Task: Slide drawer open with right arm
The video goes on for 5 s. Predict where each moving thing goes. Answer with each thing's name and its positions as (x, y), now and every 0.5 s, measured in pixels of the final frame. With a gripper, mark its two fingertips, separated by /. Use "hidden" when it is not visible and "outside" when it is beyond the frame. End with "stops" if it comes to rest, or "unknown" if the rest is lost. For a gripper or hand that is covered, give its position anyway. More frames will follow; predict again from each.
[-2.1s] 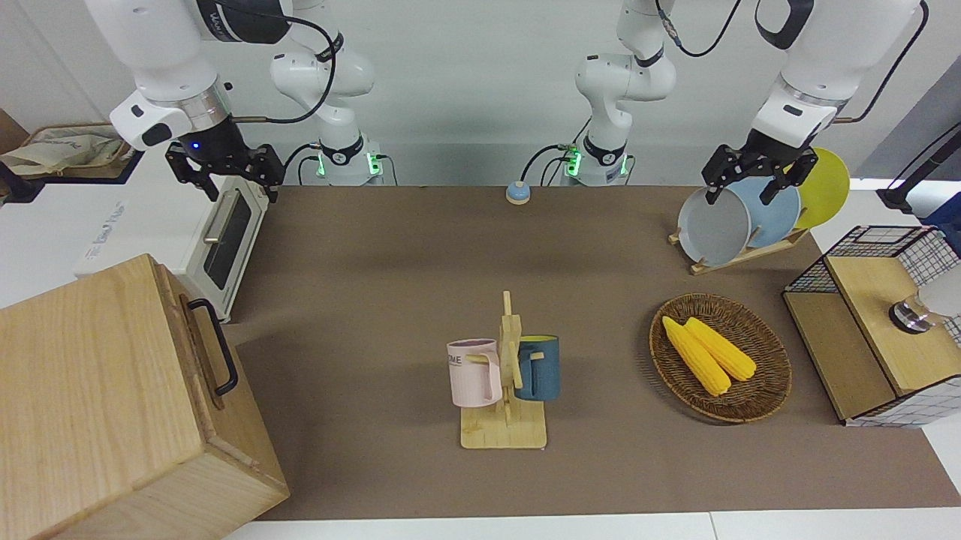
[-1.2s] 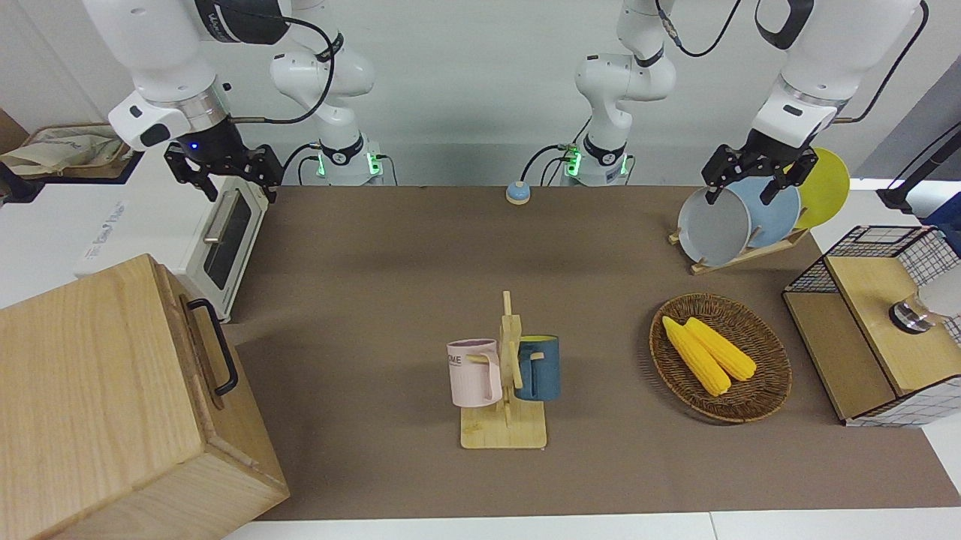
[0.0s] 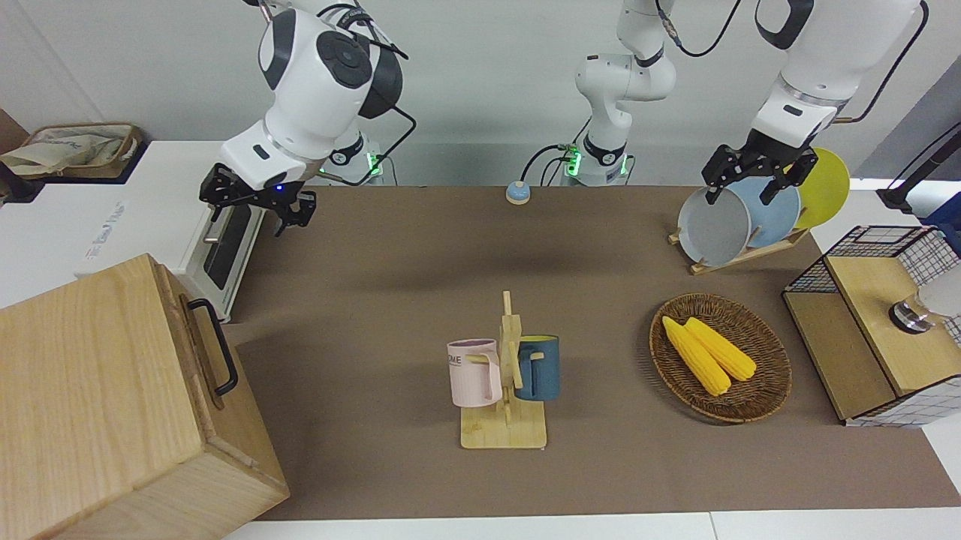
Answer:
wooden drawer with black handle: (128, 397) (128, 397) (128, 397) (128, 397) (128, 397) (128, 397) (128, 397) (137, 393) (169, 379) (202, 363) (242, 345)
small green packet: hidden hidden hidden hidden hidden hidden hidden hidden (183, 357) (202, 347) (245, 328)
robot's right gripper: (216, 218)/(274, 232) (204, 254)/(257, 271) (205, 284)/(251, 304) (220, 312)/(249, 333) (207, 325)/(235, 346) (201, 333)/(221, 347) (205, 342)/(211, 346) (211, 339)/(217, 344) (246, 323)/(251, 328) (287, 306)/(290, 311) (332, 286)/(334, 291)

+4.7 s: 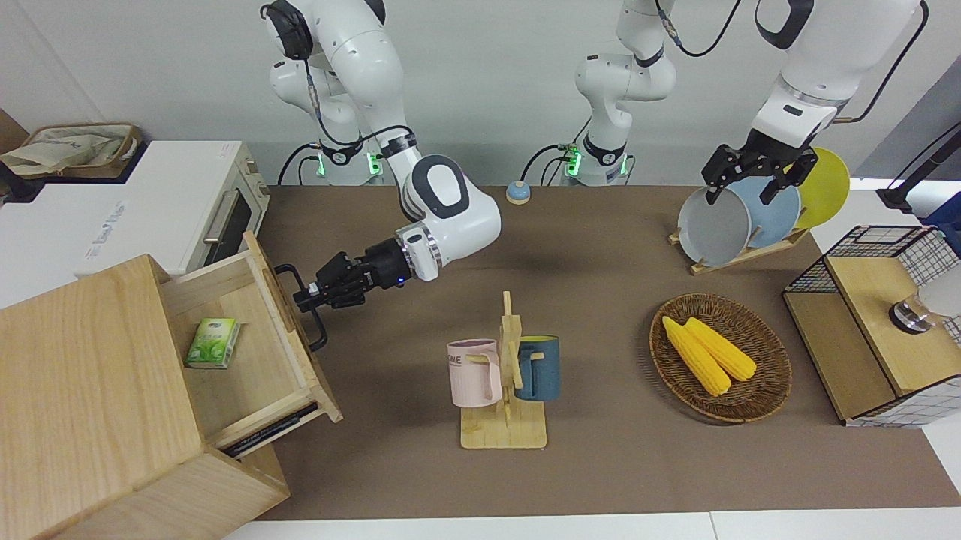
wooden drawer with black handle: (212, 359) (255, 338) (281, 327) stops
small green packet: (213, 342) (260, 322) (288, 309) stops
robot's right gripper: (295, 302)/(299, 307) (343, 281)/(345, 286) (369, 270)/(371, 276) (374, 267)/(376, 272) (383, 261)/(386, 272) (395, 243)/(402, 272) (393, 243)/(404, 271) (379, 217)/(411, 241) (323, 182)/(375, 201) (258, 167)/(314, 179) (229, 188)/(282, 197)

